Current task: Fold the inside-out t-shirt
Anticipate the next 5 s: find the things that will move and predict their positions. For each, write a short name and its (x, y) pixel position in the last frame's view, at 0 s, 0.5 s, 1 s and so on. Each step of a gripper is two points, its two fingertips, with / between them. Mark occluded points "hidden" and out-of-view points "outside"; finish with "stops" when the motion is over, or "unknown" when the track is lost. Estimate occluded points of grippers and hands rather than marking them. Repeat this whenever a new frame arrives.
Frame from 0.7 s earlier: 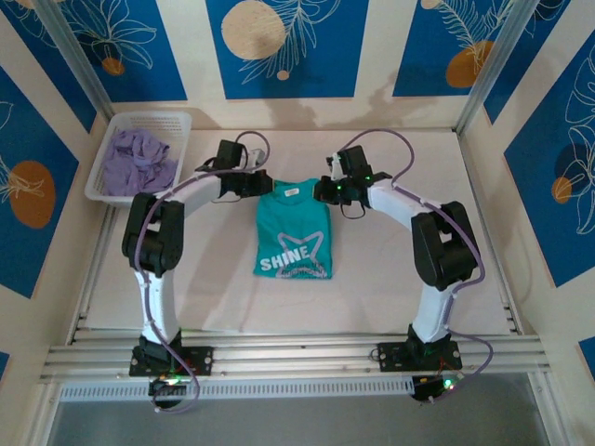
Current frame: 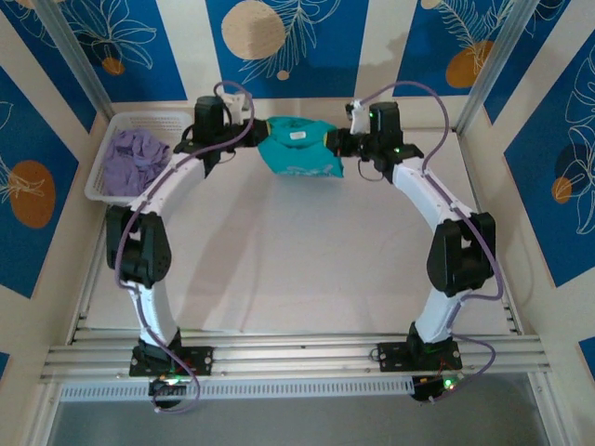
teal t-shirt: (301, 149) (302, 185) (302, 221) (305, 221) (305, 220) (305, 220) (322, 217) (379, 207) (426, 200) (438, 198) (439, 198)
robot's left gripper: (268, 127)/(268, 127) (271, 208)/(272, 208) (280, 198)/(280, 198) (276, 200)/(283, 199) (262, 203)/(278, 202) (267, 222)/(277, 220) (262, 219)/(277, 216) (251, 222)/(268, 218) (252, 230)/(267, 226) (244, 227)/(262, 224) (192, 220)/(225, 217)
robot's right gripper: (325, 138)/(326, 138) (324, 228)/(325, 229) (333, 221)/(334, 221) (334, 215)/(344, 219) (334, 213)/(352, 221) (323, 219)/(338, 227) (334, 219)/(335, 220) (410, 205)/(412, 205) (455, 192)/(461, 190) (430, 163)/(455, 157) (372, 207)/(406, 203)

